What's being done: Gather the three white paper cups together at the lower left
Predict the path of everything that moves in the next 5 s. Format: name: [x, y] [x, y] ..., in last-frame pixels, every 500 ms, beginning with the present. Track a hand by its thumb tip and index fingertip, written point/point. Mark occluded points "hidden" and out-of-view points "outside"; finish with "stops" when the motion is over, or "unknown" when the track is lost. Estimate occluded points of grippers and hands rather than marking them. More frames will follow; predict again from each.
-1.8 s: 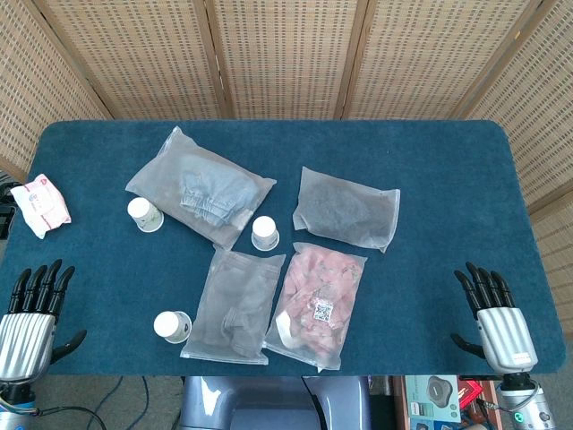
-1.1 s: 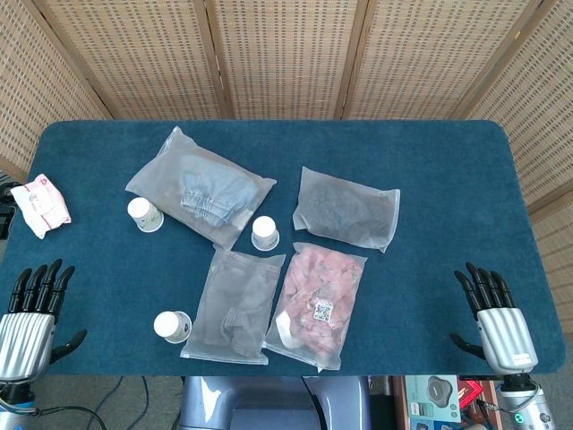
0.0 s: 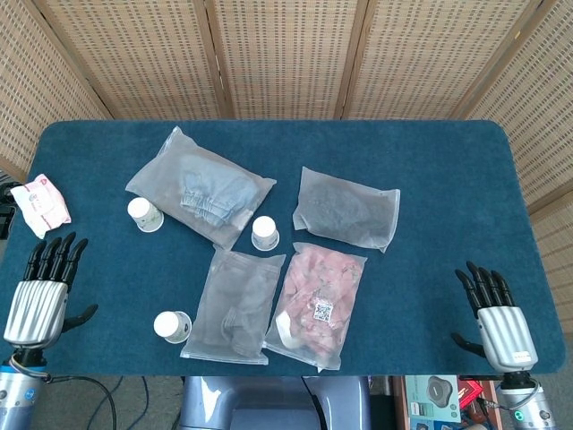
white paper cup: [145, 215] [145, 215] [145, 215] [145, 215] [146, 215] [148, 217] [150, 221] [140, 236] [124, 294] [131, 319] [134, 326]
left robot hand: [97, 306]/[86, 240] [101, 264]/[96, 202] [104, 238]/[101, 183] [122, 231]/[121, 183] [134, 229]/[135, 188] [140, 229]/[140, 194] [141, 233]/[142, 198] [129, 250]/[132, 214] [108, 309]/[121, 272] [114, 334]/[130, 296] [116, 340]/[134, 302]
right robot hand: [453, 335]/[457, 271] [453, 334]/[458, 270] [458, 331]/[464, 268] [463, 328]/[472, 265] [467, 325]/[478, 262] stops

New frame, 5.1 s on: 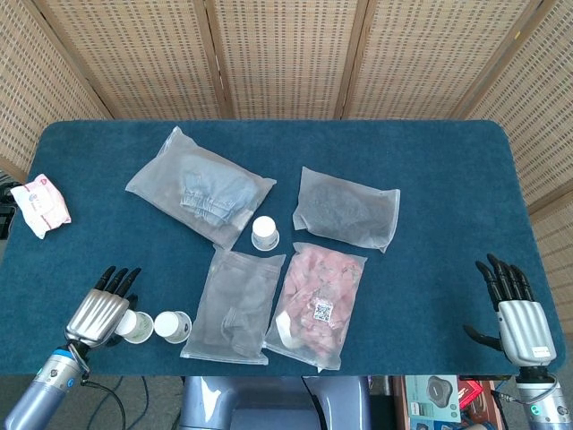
white paper cup: [265, 233] [265, 233] [265, 233] [265, 233] [265, 233] [265, 233] [265, 233] [265, 233] [266, 233] [260, 236] [224, 240]
left robot hand: [116, 340]/[135, 302] [124, 340]/[141, 302] [125, 339]/[146, 290] [118, 326]/[138, 266] [153, 278]/[173, 216] [221, 245]/[241, 186] [251, 241]/[269, 191] [257, 242]/[273, 199] [257, 244]/[272, 207] [250, 247]/[265, 210] [209, 253]/[224, 214]
right robot hand: [465, 326]/[476, 262] [465, 326]/[476, 262] [465, 326]/[477, 262] [466, 326]/[478, 262] [469, 325]/[483, 261] [476, 321]/[494, 257] [486, 318]/[509, 254] [491, 315]/[517, 252] [493, 314]/[521, 251] [492, 315]/[519, 251] [487, 316]/[512, 253]

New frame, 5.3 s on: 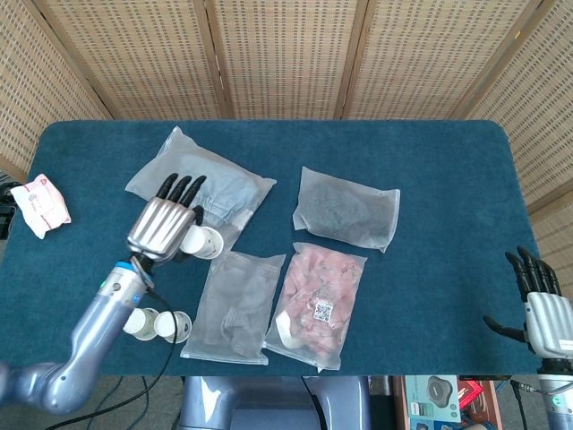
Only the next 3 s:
white paper cup: [201, 242] [156, 286] [140, 314] [143, 317] stops
left robot hand: [184, 256]/[200, 216] [136, 303]/[153, 262] [121, 330]/[138, 288] [126, 332]/[145, 288] [127, 332]/[151, 283] [118, 328]/[139, 267] [103, 318]/[111, 245]
right robot hand: [484, 317]/[507, 254] [477, 320]/[497, 255] [476, 319]/[495, 256] [475, 319]/[494, 256] [476, 319]/[495, 255] [475, 320]/[494, 256] [473, 321]/[491, 257]

